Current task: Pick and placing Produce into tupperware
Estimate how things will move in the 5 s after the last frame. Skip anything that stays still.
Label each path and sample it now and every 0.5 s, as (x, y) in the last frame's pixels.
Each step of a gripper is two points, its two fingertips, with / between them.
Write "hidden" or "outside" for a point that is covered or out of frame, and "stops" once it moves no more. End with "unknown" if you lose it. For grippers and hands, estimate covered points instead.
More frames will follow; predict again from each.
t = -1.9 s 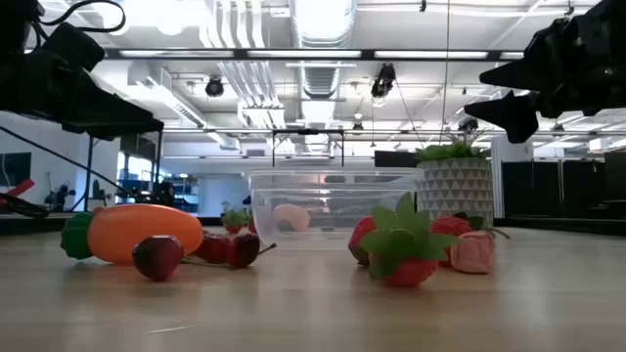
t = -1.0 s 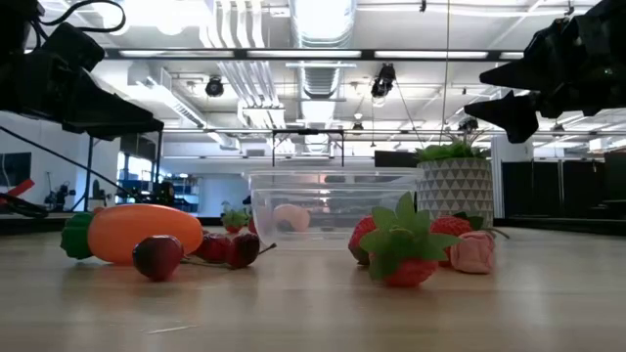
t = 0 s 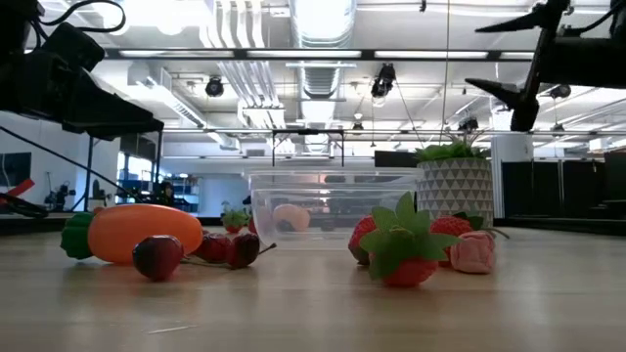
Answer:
red toy strawberry: hidden hidden hidden hidden hidden hidden hidden hidden hidden (443, 214) (431, 199)
robot's left gripper: (160, 133)/(149, 129) (161, 129)/(151, 123) (163, 37)/outside (168, 63)/(165, 28) (172, 78)/(170, 44) stops
robot's right gripper: (472, 33)/(464, 79) (491, 28)/(485, 68) outside/(454, 23) (485, 98)/(503, 113) (481, 179)/(499, 186) (443, 217)/(480, 224) (442, 237)/(481, 241) (439, 237)/(463, 240) (435, 236)/(454, 238) (429, 221)/(447, 224) (421, 196)/(437, 202)

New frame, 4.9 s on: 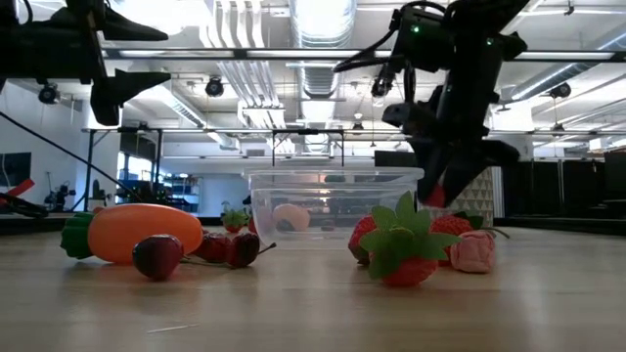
red toy strawberry: (436, 197) (410, 207) (385, 217) (363, 225) stops
robot's left gripper: (172, 81)/(171, 47) (171, 81)/(171, 48) (171, 82)/(171, 49) (171, 82)/(171, 49) (171, 82)/(171, 49) (164, 86)/(169, 55) (161, 69)/(172, 40) (186, 48)/(200, 18) (214, 36)/(231, 5) (226, 42)/(244, 11) (235, 46)/(253, 16)
robot's right gripper: (423, 201)/(440, 206) (393, 161)/(406, 171) (359, 140)/(367, 157) (347, 168)/(358, 176) (355, 122)/(368, 135) (413, 95)/(417, 110) (446, 81)/(444, 97) (454, 91)/(450, 104) (466, 102)/(458, 112) (470, 108)/(460, 116) (470, 108)/(459, 115)

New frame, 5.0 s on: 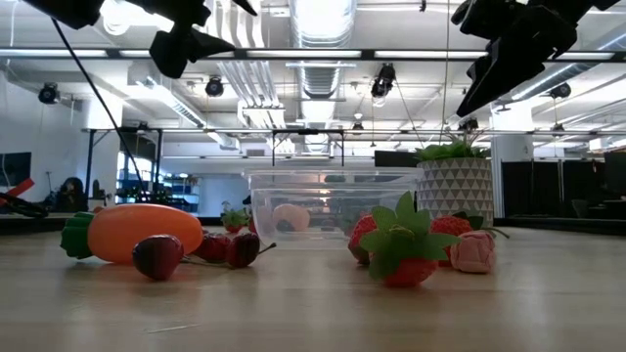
dark red cherry: hidden hidden hidden hidden hidden hidden hidden hidden hidden (393, 129) (375, 165)
robot's left gripper: (235, 46)/(253, 16) (238, 39)/(255, 8) (237, 43)/(254, 13) (234, 44)/(249, 13) (201, 72)/(218, 51) (207, 88)/(226, 73) (206, 87)/(226, 71) (207, 88)/(226, 73) (207, 88)/(226, 73) (207, 89)/(226, 74) (210, 94)/(229, 79)
robot's right gripper: (470, 108)/(459, 115) (460, 99)/(451, 108) (379, 92)/(383, 104) (390, 173)/(396, 177) (436, 183)/(430, 179) (428, 207)/(419, 206) (411, 228)/(404, 227) (415, 239)/(410, 236) (412, 230)/(410, 229) (391, 136)/(390, 140) (360, 145)/(357, 152)

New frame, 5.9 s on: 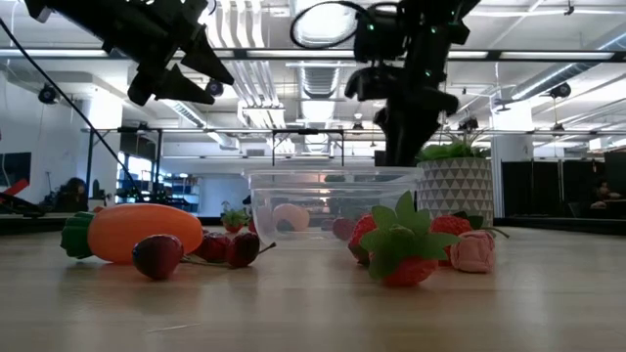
robot's right gripper: (399, 171)/(389, 170) (402, 210)/(383, 201) (397, 226)/(380, 217) (395, 230)/(379, 221) (395, 231)/(382, 225) (399, 237)/(389, 232) (389, 227)/(384, 224) (379, 164)/(373, 164) (389, 175)/(375, 175) (341, 156)/(340, 156) (336, 202)/(348, 208)

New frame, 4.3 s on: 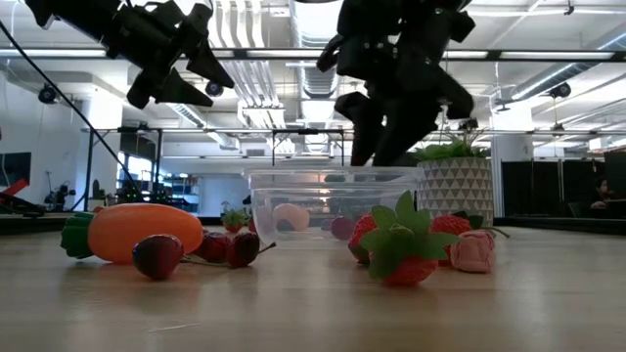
clear plastic container: (335, 208) (335, 208) (335, 208) (334, 204) (325, 194) (303, 202) stops
dark red cherry: (343, 229) (343, 229) (343, 229) (344, 226) (338, 220) (305, 232) stops
dark red cherry: (328, 225) (328, 225) (328, 225) (328, 225) (328, 225) (328, 225) (328, 225) (328, 225) (328, 225) (327, 218) (322, 182)
robot's left gripper: (213, 101)/(232, 86) (217, 99)/(235, 82) (213, 100)/(233, 85) (208, 117)/(226, 111) stops
robot's right gripper: (374, 172)/(355, 170) (333, 183)/(348, 191) (336, 208)/(342, 209) (323, 221)/(329, 220) (322, 230)/(328, 228) (320, 209)/(325, 210) (329, 219)/(329, 220) (325, 223)/(325, 224) (320, 225)/(321, 225) (322, 230)/(323, 230) (315, 167)/(316, 170)

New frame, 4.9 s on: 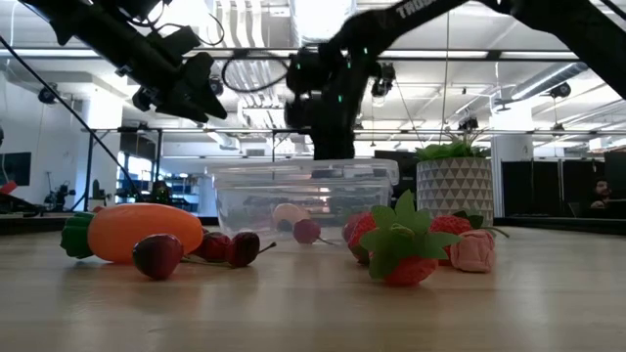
dark red cherry: (323, 190) (319, 151) (318, 228) (316, 228) (315, 229) (313, 229) (310, 229) (307, 229) stops
robot's left gripper: (208, 118)/(224, 116) (209, 118)/(226, 115) (218, 121)/(229, 116) (218, 121)/(229, 116) (218, 120)/(230, 115) (219, 120)/(231, 114) (221, 116)/(233, 109) stops
robot's right gripper: (315, 184)/(316, 186) (319, 151)/(319, 157) (323, 158)/(329, 171) (413, 125)/(420, 138) (471, 183)/(499, 195) (451, 213)/(492, 223) (428, 248)/(469, 251) (422, 237)/(450, 237) (425, 239)/(458, 239) (440, 232)/(485, 234) (442, 238)/(480, 238)

